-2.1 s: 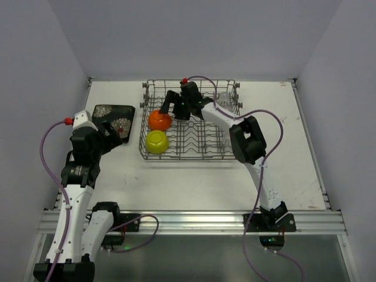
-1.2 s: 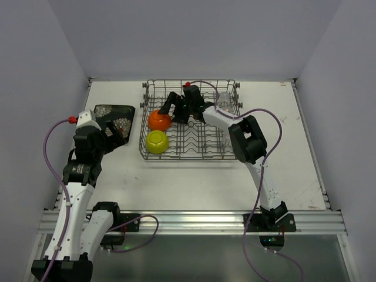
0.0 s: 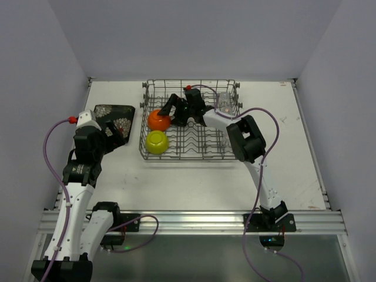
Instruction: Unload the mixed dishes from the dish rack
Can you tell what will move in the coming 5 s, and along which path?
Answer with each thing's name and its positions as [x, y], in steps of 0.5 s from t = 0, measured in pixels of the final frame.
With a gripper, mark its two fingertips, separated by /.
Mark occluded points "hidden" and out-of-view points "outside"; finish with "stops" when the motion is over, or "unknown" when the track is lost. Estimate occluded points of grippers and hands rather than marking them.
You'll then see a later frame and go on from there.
orange bowl with white interior: [159, 120] [159, 120] [159, 121] [158, 121] [158, 120] [157, 120] [157, 119] [156, 118] [155, 117] [155, 115] [158, 111]
robot's right gripper: [158, 115]/[170, 123] [158, 115]/[168, 122] [157, 116]/[167, 123] [157, 117]/[166, 124] [155, 116]/[164, 123] [156, 117]/[163, 124] [156, 116]/[160, 121] [155, 116]/[158, 119] [155, 115]/[156, 117] [153, 113]/[153, 113] [153, 111]/[153, 111]

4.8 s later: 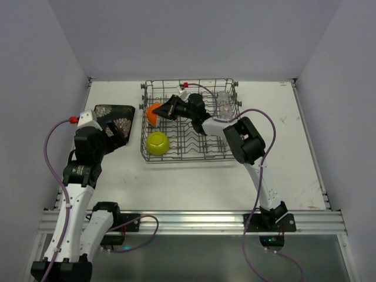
orange bowl with white interior: [155, 115] [164, 103] [173, 143] [187, 165] [191, 162] [192, 160] [188, 159] [175, 155] [168, 173] [168, 181] [173, 184]
robot's left gripper: [102, 142]/[122, 134] [103, 140]/[123, 132] [120, 108]/[138, 105] [171, 132]/[188, 137] [181, 147]/[196, 153] [184, 154]/[184, 154] [177, 150]/[177, 150] [163, 148]/[164, 148] [157, 168]/[158, 168] [156, 180]/[157, 180] [160, 180]/[163, 180]
robot's right gripper: [153, 112]/[153, 112] [160, 109]/[161, 109] [174, 159]/[174, 158] [188, 184]/[188, 183] [191, 182]/[192, 181] [190, 178]/[190, 177] [188, 182]/[191, 165] [196, 176]/[206, 153] [204, 135]/[227, 124] [201, 136]/[224, 125] [201, 136]/[223, 125]

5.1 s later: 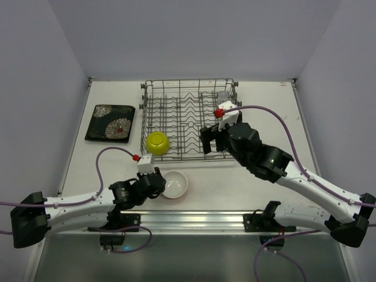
robot's left gripper: [158, 180]/[165, 180] [153, 167]/[174, 165] [118, 128]/[138, 118] [108, 125]/[130, 121] [112, 134]/[134, 131] stops
robot's right gripper: [201, 135]/[223, 125] [193, 126]/[213, 121] [171, 121]/[187, 127] [162, 131]/[176, 137] [160, 131]/[173, 138] [161, 135]/[174, 142] [160, 137]/[172, 144] [157, 136]/[169, 144] [156, 136]/[167, 145] [156, 136]/[167, 144] [156, 133]/[166, 141]

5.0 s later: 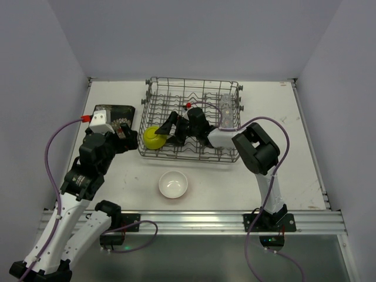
lime green bowl: [154, 137] [153, 135] [151, 130] [150, 123] [149, 117] [150, 114] [151, 114] [152, 118] [156, 128] [158, 131] [158, 131]
clear drinking glass: [226, 101] [227, 102] [229, 105] [232, 109] [234, 113] [235, 116] [234, 114] [231, 109] [224, 99] [221, 95] [224, 98]
clear drinking glass: [227, 113] [228, 114] [228, 117] [228, 121] [227, 124] hidden hidden hidden [224, 106] [225, 107] [226, 109]
clear drinking glass: [226, 140] [224, 142] [221, 146] [216, 149] [211, 151] [207, 152] [209, 151] [211, 150] hidden hidden hidden
robot's right gripper: [155, 133]/[166, 141] [154, 130]/[164, 138] [152, 125]/[161, 133] [150, 120]/[159, 128] [147, 111]/[155, 119] [145, 109]/[152, 115] [147, 111]/[147, 111] [148, 117]/[149, 117] [153, 130]/[154, 130] stops

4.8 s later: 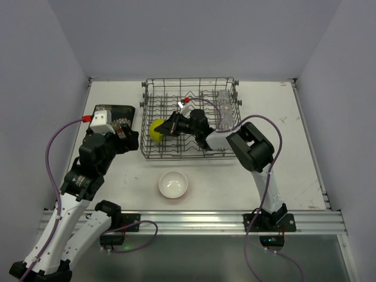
lime green bowl: [157, 130] [158, 132] [164, 113] [174, 131] [185, 146] [187, 144] [182, 142] [179, 145] [176, 149] [174, 160] [174, 173]
robot's left gripper: [115, 134]/[137, 132] [115, 134]/[137, 132] [115, 134]/[137, 132] [138, 118]/[157, 120] [172, 126]/[188, 131] [182, 135]/[186, 136] [183, 137]/[184, 137] [180, 139]/[180, 139] [167, 137]/[167, 137] [162, 154]/[162, 154] [162, 168]/[162, 168]
robot's right gripper: [155, 130]/[155, 130] [156, 130]/[156, 130] [162, 115]/[162, 115] [176, 143]/[176, 142] [188, 164]/[188, 163] [188, 161]/[188, 160] [186, 160]/[187, 159] [185, 162]/[186, 159] [183, 163]/[189, 148] [206, 128]/[228, 115] [205, 125]/[228, 117]

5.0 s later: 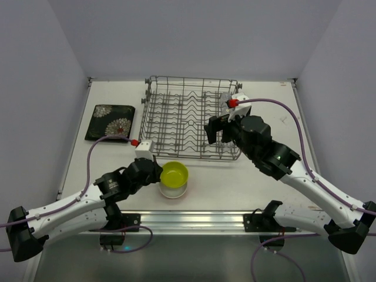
robot's left gripper: [161, 168]/[161, 168] [161, 175]/[161, 175] [156, 173]/[171, 174] [139, 142]/[161, 139] [126, 138]/[146, 132] [135, 141]/[155, 137] [127, 134]/[149, 131] [127, 141]/[149, 139] stops
robot's right gripper: [205, 125]/[228, 117] [206, 125]/[228, 117] [209, 124]/[231, 119] [215, 126]/[235, 123] [215, 127]/[235, 124] [217, 128]/[238, 126] [220, 141]/[236, 140] [220, 139]/[234, 138] [222, 139]/[234, 138] [223, 139]/[233, 138] [223, 135]/[234, 134]

